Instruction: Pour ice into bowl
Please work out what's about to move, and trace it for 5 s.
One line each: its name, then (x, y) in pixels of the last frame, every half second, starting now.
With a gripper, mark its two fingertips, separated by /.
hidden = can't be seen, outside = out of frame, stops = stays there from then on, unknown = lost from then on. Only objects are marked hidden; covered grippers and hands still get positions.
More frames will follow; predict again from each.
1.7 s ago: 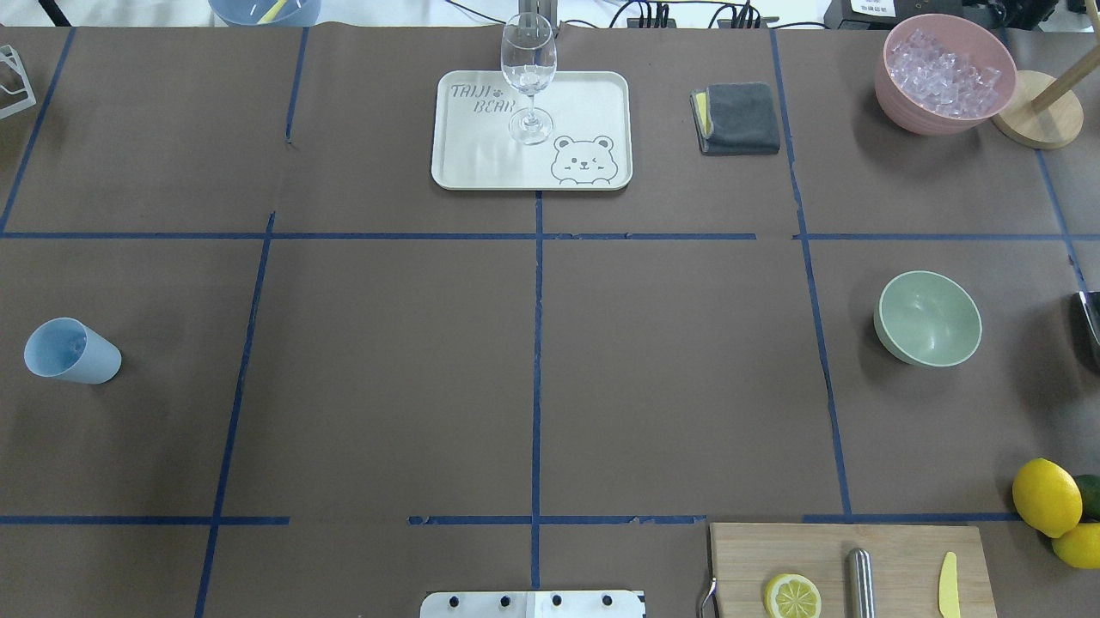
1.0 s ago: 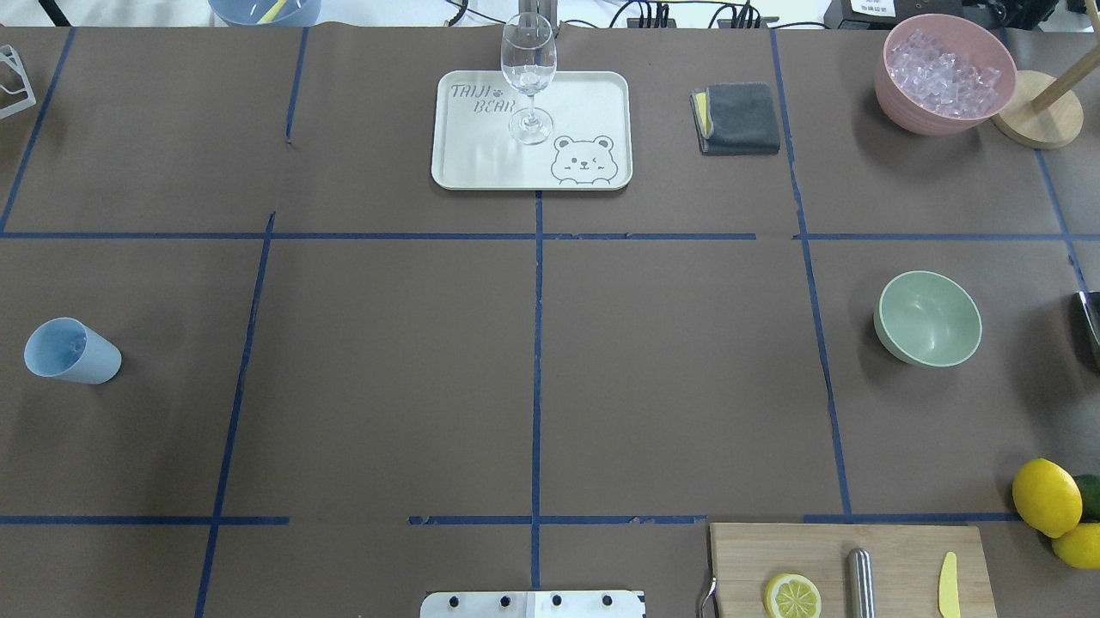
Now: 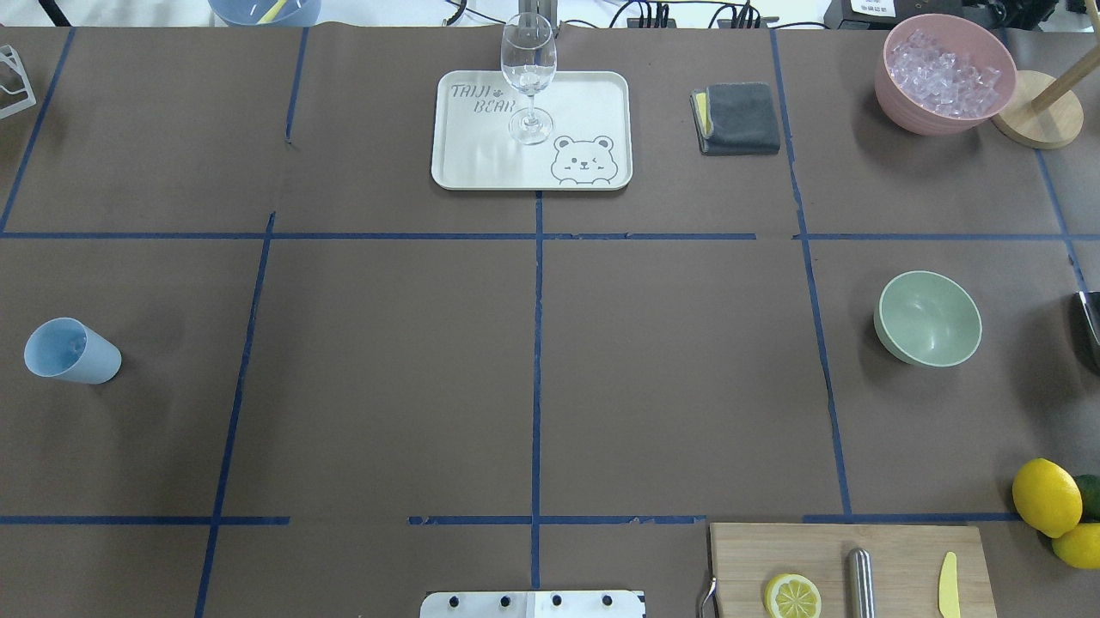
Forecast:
green bowl: (928, 319) (928, 319) (928, 319) (928, 319) (928, 319) (928, 319) (924, 319) (875, 298) (720, 305) (566, 313) (510, 320)
robot's right gripper: outside outside outside (1076, 252)/outside (953, 280)/(1011, 280) (929, 320)/(984, 320) (941, 333)/(968, 333) (911, 306)/(914, 307) (766, 277)/(768, 277) (613, 322)/(616, 323) (560, 323)/(563, 323)

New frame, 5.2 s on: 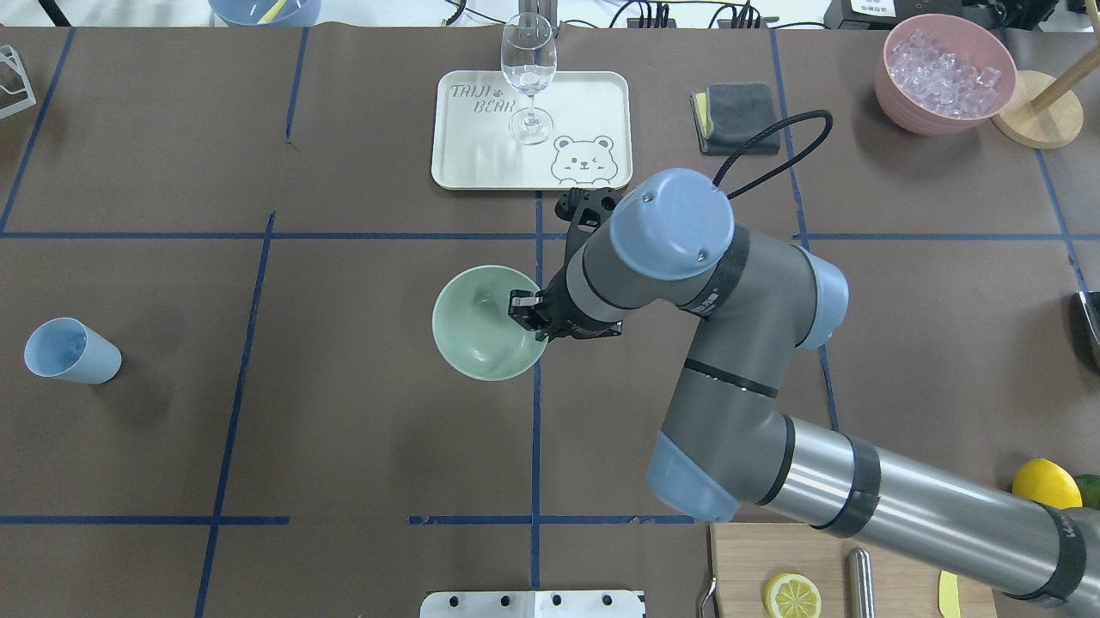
green bowl: (490, 323) (459, 365) (454, 367) stops
robot's left gripper: outside outside outside outside outside outside/(35, 210) outside/(33, 315) outside/(62, 351) (14, 387)/(82, 384) (22, 391)/(90, 386) (30, 373)/(100, 370)
robot's right gripper: (542, 334)/(545, 334) (509, 380)/(512, 381) (504, 382)/(507, 382) (498, 378)/(501, 379) (481, 356)/(517, 368) (554, 295)/(622, 320) (606, 282)/(673, 306) (621, 288)/(688, 311) stops

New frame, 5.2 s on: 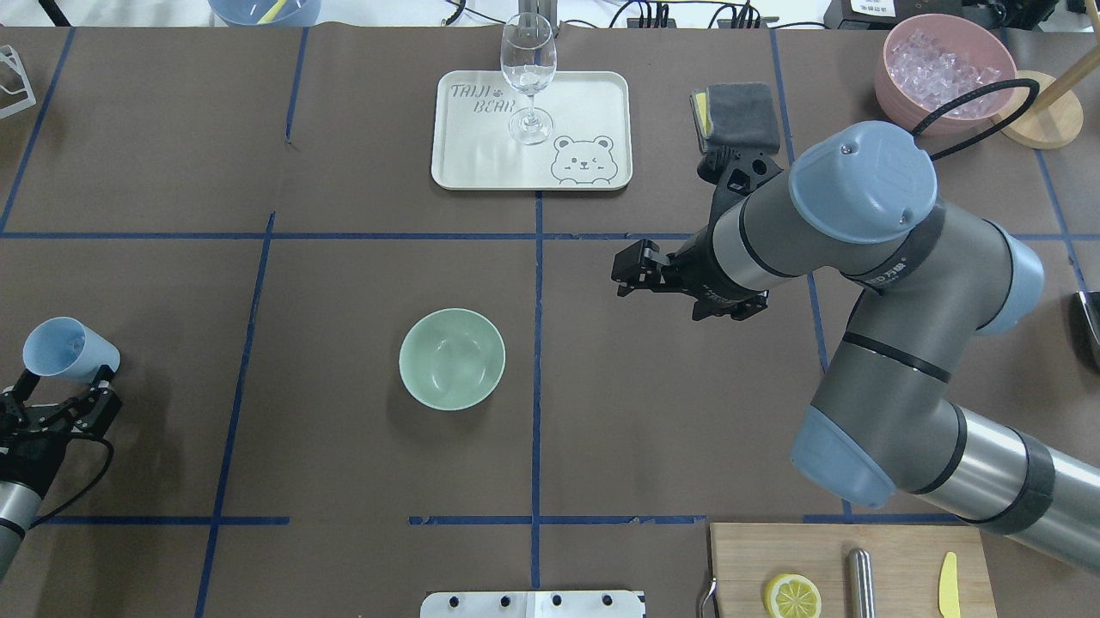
light blue cup: (71, 350) (72, 349) (67, 347) (60, 344) (58, 340) (58, 335) (79, 300) (131, 280) (196, 277) (271, 292) (336, 297)
small batch of ice cubes: hidden hidden hidden hidden hidden hidden hidden hidden (203, 282) (274, 297) (311, 299)
robot's left gripper: (41, 372)/(110, 369) (62, 371)/(129, 369) (45, 364)/(114, 360) (38, 348)/(108, 342) (42, 342)/(111, 335) (59, 339)/(108, 334) (78, 298)/(128, 303) (141, 266)/(190, 282) (206, 259)/(255, 281) (297, 276)/(343, 303) (310, 263)/(349, 295)
robot's right gripper: (624, 291)/(692, 312) (630, 293)/(699, 314) (631, 293)/(699, 314) (631, 293)/(699, 314) (630, 290)/(699, 312) (631, 287)/(700, 309) (632, 284)/(701, 306) (649, 271)/(718, 295) (685, 268)/(752, 293) (734, 252)/(801, 279) (771, 249)/(837, 275)

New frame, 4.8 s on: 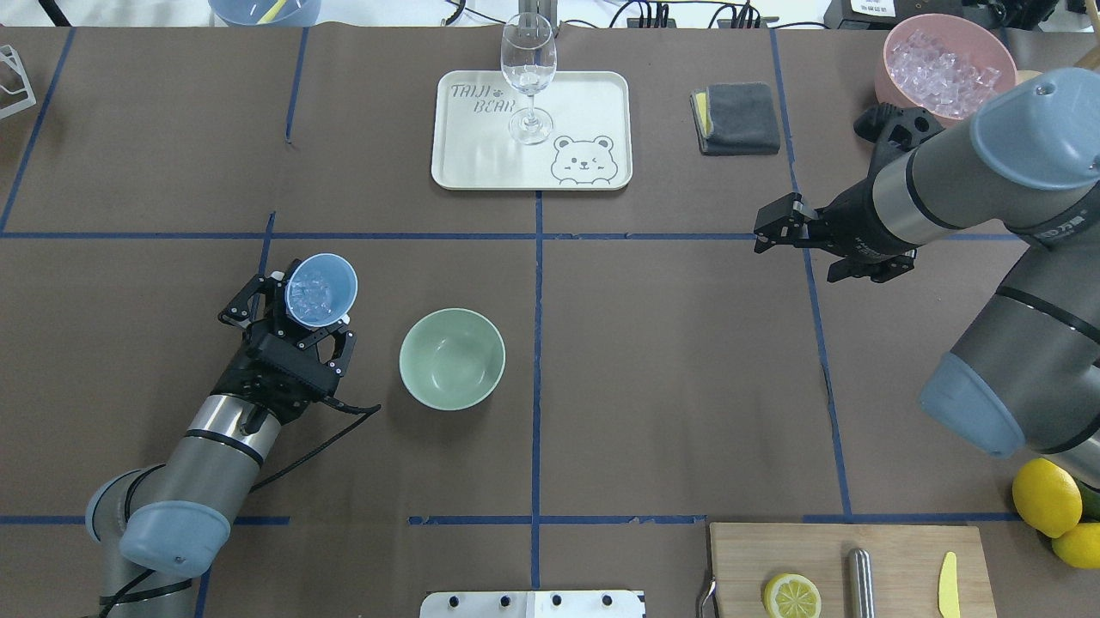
light blue cup: (320, 292) (356, 304) (385, 317) (395, 331) (397, 338) (395, 341) (392, 337) (367, 338) (294, 338) (226, 341) (174, 346)
small batch of ice cubes: (311, 299) hidden hidden hidden hidden (459, 366) stops
robot's left gripper: (302, 267)/(346, 296) (330, 267)/(360, 301) (367, 276)/(378, 310) (390, 291)/(382, 323) (403, 306)/(381, 333) (401, 308)/(376, 332) (396, 298)/(380, 326) (339, 300)/(360, 333) (267, 314)/(311, 339) (205, 334)/(258, 347) (166, 344)/(220, 347)
robot's right gripper: (759, 248)/(825, 274) (779, 248)/(846, 275) (785, 248)/(852, 275) (791, 252)/(858, 279) (802, 256)/(869, 283) (805, 255)/(872, 283) (800, 250)/(866, 277) (793, 242)/(858, 269) (793, 224)/(858, 251) (790, 217)/(856, 244) (785, 212)/(851, 239)

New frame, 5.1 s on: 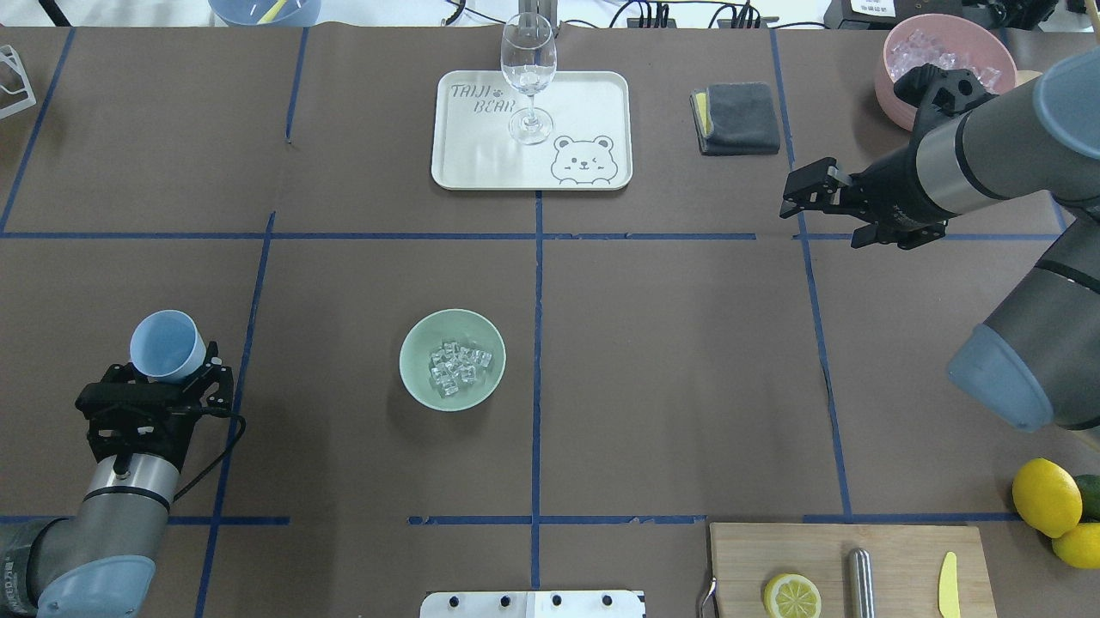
light blue cup: (168, 347) (119, 344) (78, 342) (69, 335) (73, 328) (79, 326) (82, 329) (85, 332) (80, 336) (71, 340) (69, 342)
robot's left gripper: (162, 344)/(216, 346) (125, 345)/(176, 344) (85, 339)/(133, 341) (76, 330)/(124, 332) (79, 326)/(127, 327) (87, 326)/(134, 327) (89, 328)/(135, 328) (78, 332)/(143, 337) (56, 334)/(122, 342) (47, 363)/(110, 375) (44, 391)/(103, 408)
robot's right gripper: (784, 212)/(850, 239) (783, 211)/(849, 238) (784, 210)/(850, 237) (782, 212)/(848, 238) (779, 215)/(845, 241) (777, 216)/(843, 242) (772, 214)/(838, 240) (769, 213)/(835, 239) (768, 213)/(834, 239) (766, 215)/(832, 242) (763, 221)/(829, 247)

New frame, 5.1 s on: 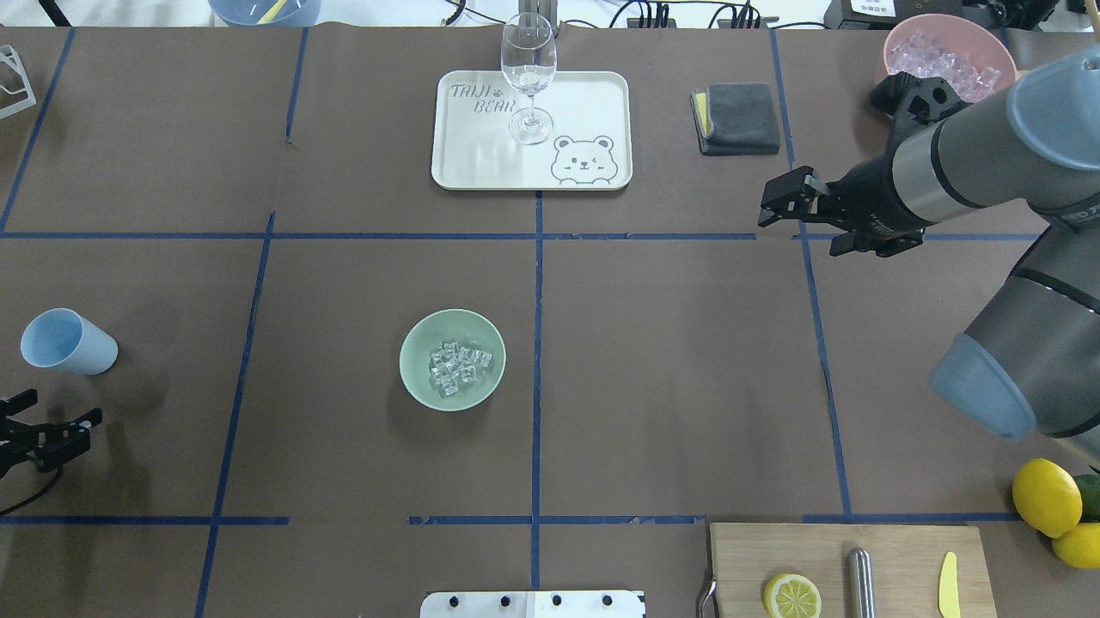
green bowl: (452, 359) (452, 359) (452, 359) (452, 359) (452, 359) (452, 359) (452, 359) (460, 350) (475, 334) (493, 317) (694, 300)
small batch of ice cubes: (459, 366) (459, 366) (459, 366) (459, 366) (459, 366) (459, 366) (459, 366) (466, 358) (479, 344) (495, 329) (683, 317)
robot's left gripper: (42, 395)/(101, 414) outside/(50, 449) outside outside outside outside stops
robot's right gripper: (762, 221)/(828, 247) (745, 234)/(812, 260) (672, 273)/(741, 296) (584, 317)/(655, 339) (512, 372)/(581, 390) (476, 370)/(542, 386) (466, 362)/(524, 377) (482, 364)/(498, 368) (488, 353)/(491, 354) (578, 327)/(581, 328) (751, 307)/(755, 308)

